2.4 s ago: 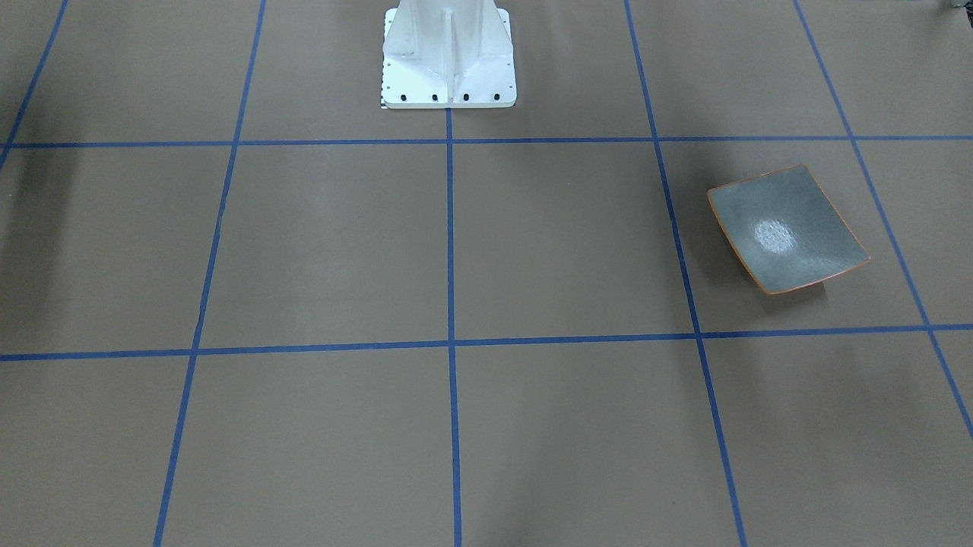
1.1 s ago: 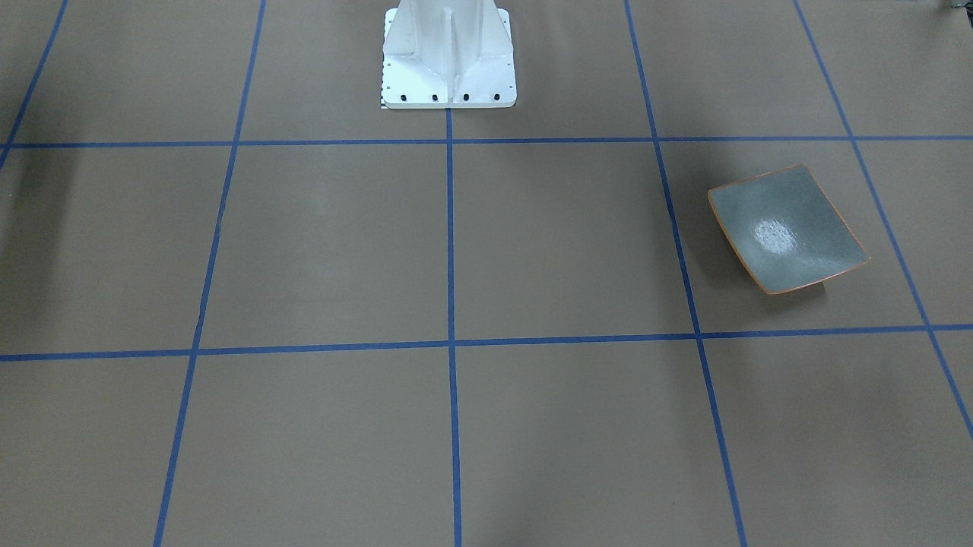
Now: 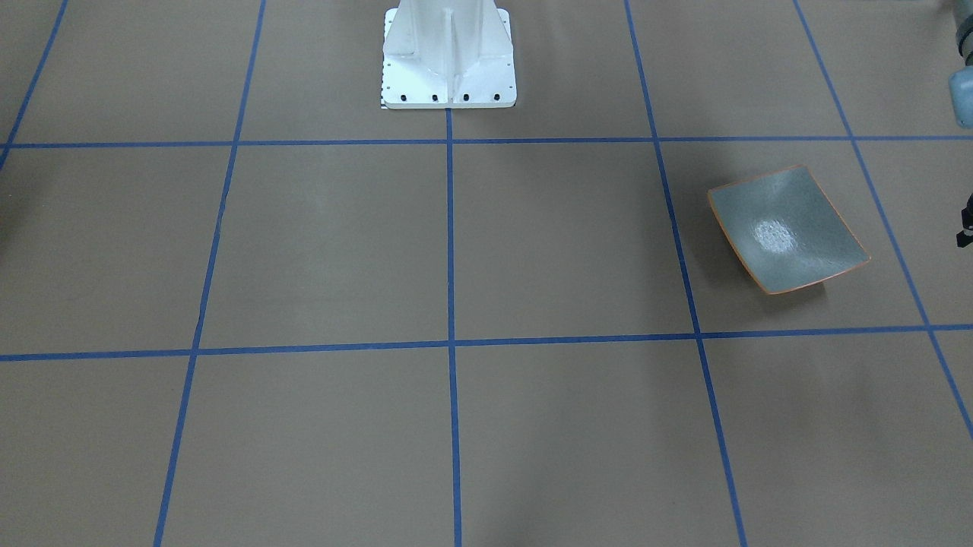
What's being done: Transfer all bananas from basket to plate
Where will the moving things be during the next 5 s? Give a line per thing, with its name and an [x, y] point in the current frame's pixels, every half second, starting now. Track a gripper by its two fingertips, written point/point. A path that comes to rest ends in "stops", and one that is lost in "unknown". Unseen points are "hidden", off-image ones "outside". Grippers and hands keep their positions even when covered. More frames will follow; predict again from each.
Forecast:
robot's left gripper: outside/[960, 244] outside/[953, 249] outside/[949, 255] outside/[950, 259] stops

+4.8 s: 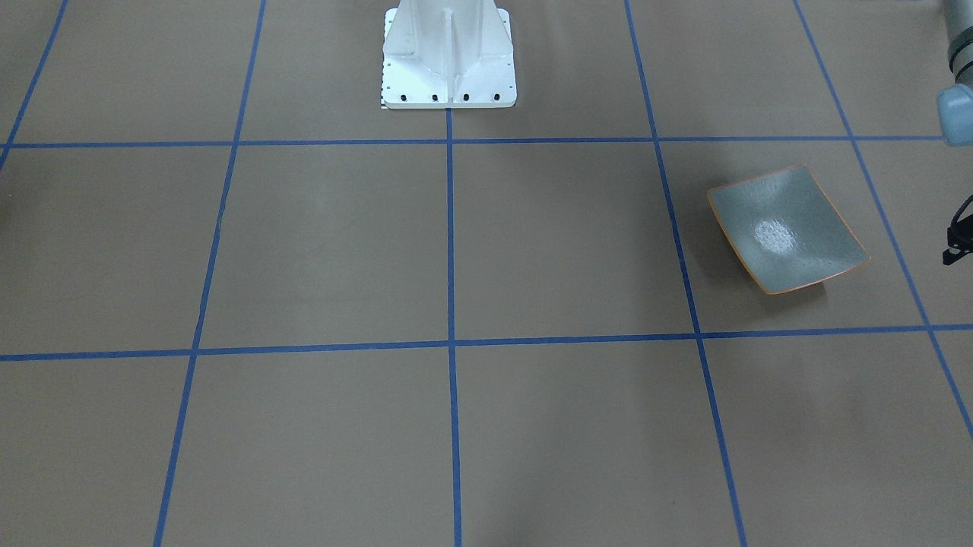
yellow banana: hidden hidden hidden hidden hidden [284, 273] [335, 229] [400, 172] [419, 156] [434, 143] [435, 137]
robot's left gripper: outside/[946, 262] outside/[946, 262] outside/[942, 263] outside/[939, 268] outside/[928, 280] outside/[910, 301] [817, 290]/[758, 288] [696, 233]/[647, 230] [619, 173]/[579, 164] [535, 105]/[496, 84] [497, 92]/[456, 69]
robot's right gripper: outside outside outside outside outside [186, 365]/[162, 351] [338, 294]/[316, 280] [382, 237]/[359, 225] [408, 217]/[386, 207] [419, 209]/[396, 201] [423, 203]/[400, 196]

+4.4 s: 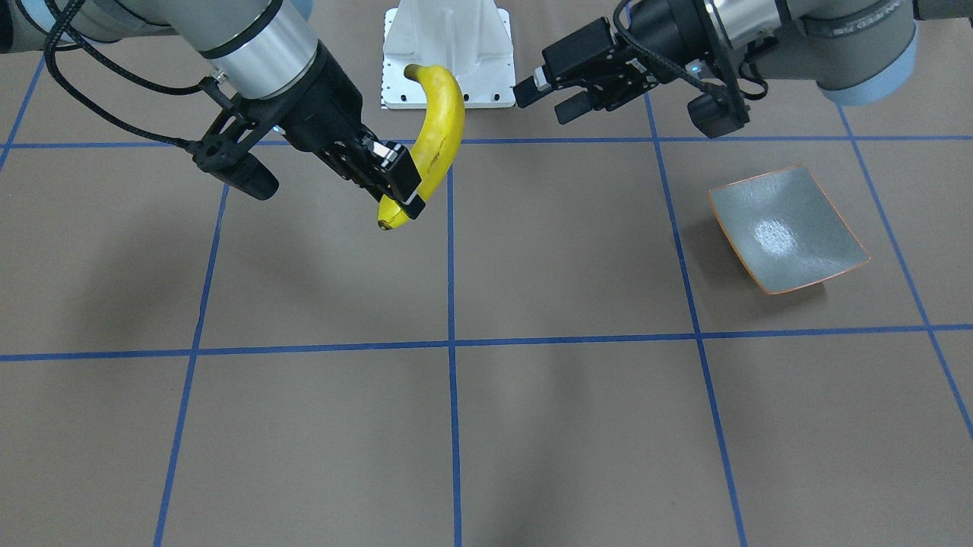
yellow banana: [433, 144] [435, 138] [436, 132] [439, 124] [442, 116] [445, 113] [447, 117] [451, 125] [455, 132] [519, 156] [628, 182]
robot's left gripper: [556, 119]/[518, 101] [501, 93]/[461, 70] [484, 94]/[443, 71] [471, 96]/[430, 73] [467, 97]/[427, 75] [459, 96]/[425, 78] [448, 94]/[427, 83] [448, 95]/[429, 88] [453, 103]/[436, 98] [511, 130]/[497, 128] [613, 160]/[603, 157]
robot's right gripper: [417, 211]/[394, 202] [423, 204]/[399, 197] [425, 198]/[402, 190] [431, 187]/[407, 180] [437, 177]/[414, 171] [437, 177]/[414, 171] [437, 178]/[413, 172] [446, 175]/[406, 166] [445, 176]/[392, 163] [409, 191]/[360, 176] [370, 212]/[320, 202]

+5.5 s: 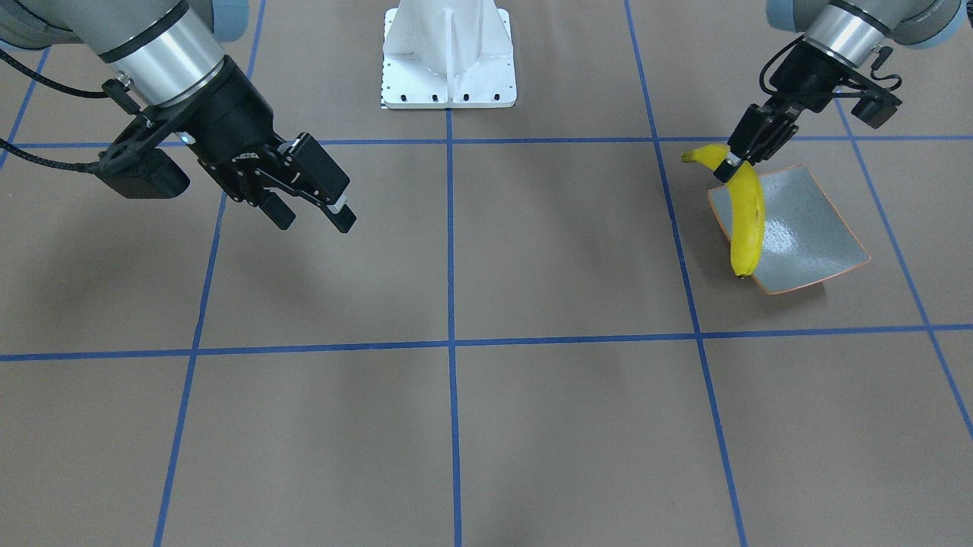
yellow banana: [742, 205] [780, 205] [787, 207] [790, 210] [802, 213] [824, 218] [815, 223] [815, 229] [817, 233] [815, 235] [793, 234]
robot's left gripper: [726, 182]/[715, 181] [767, 182]/[758, 183] [767, 188]/[760, 191] [780, 192]/[766, 193] [795, 182]/[772, 184] [830, 194]/[802, 196] [824, 199]/[795, 203] [830, 202]/[803, 205] [837, 207]/[810, 210] [832, 209]/[806, 211] [838, 202]/[784, 206]
robot's right gripper: [350, 227]/[294, 225] [340, 239]/[284, 237] [341, 241]/[284, 239] [349, 242]/[292, 239] [347, 245]/[290, 242] [346, 245]/[290, 242] [343, 245]/[287, 242] stops

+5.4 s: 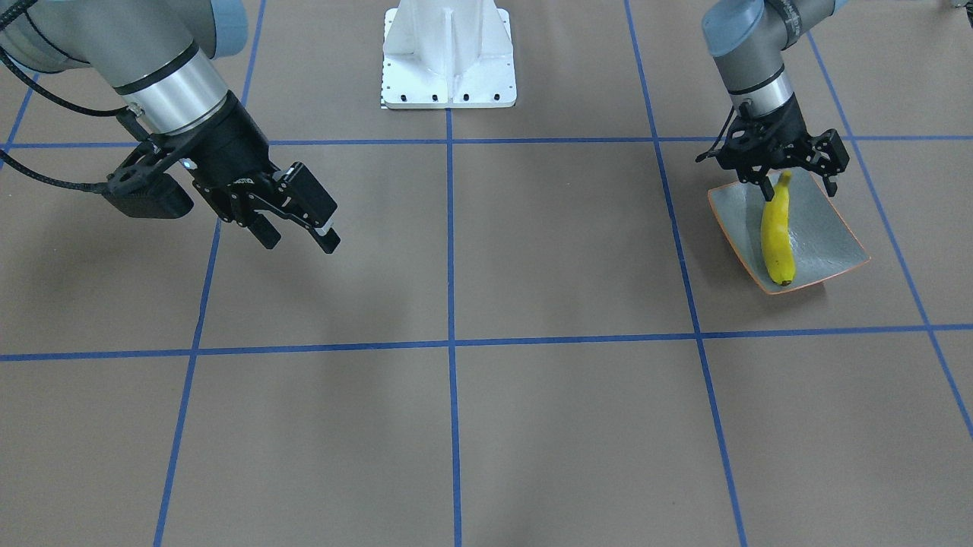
robot's left gripper: [831, 196]/[773, 200] [822, 184]/[759, 181] [809, 178]/[741, 171] [800, 184]/[733, 176] [792, 193]/[725, 186] [787, 202]/[720, 195] [780, 204]/[714, 196] [777, 207]/[712, 199] stops
robot's right gripper: [333, 248]/[279, 245] [293, 253]/[236, 252] [151, 279]/[87, 282] [15, 287]/outside outside outside outside outside outside outside outside

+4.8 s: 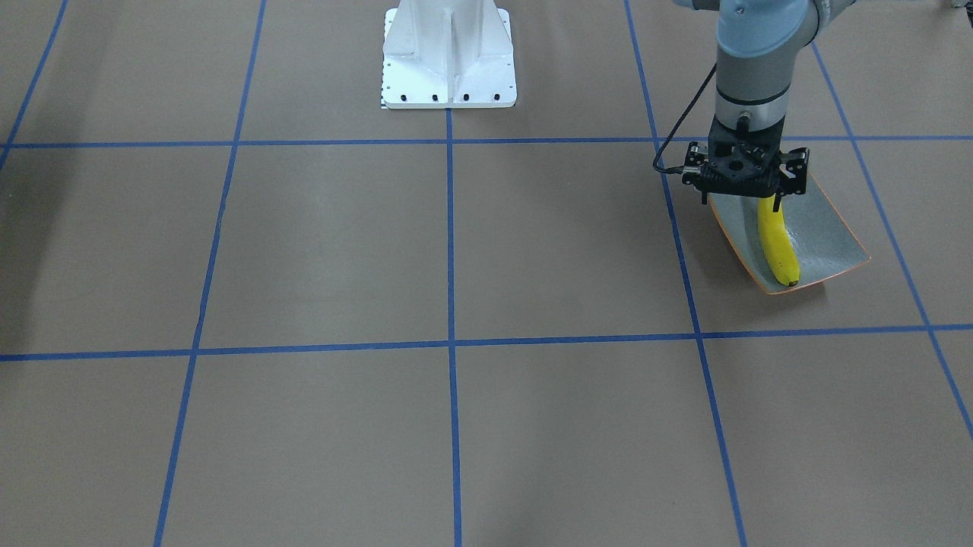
robot's left gripper: [772, 209]/[708, 201] [769, 216]/[705, 208] [768, 220]/[704, 212] [766, 220]/[703, 213] [764, 219]/[701, 212] [760, 218]/[697, 211] [752, 215]/[690, 209] [746, 214]/[685, 208] [740, 215]/[679, 208] [710, 214]/[649, 206] [635, 198]/[575, 188]
robot's right gripper: outside outside outside outside outside outside outside outside outside outside [80, 291]/[54, 289]

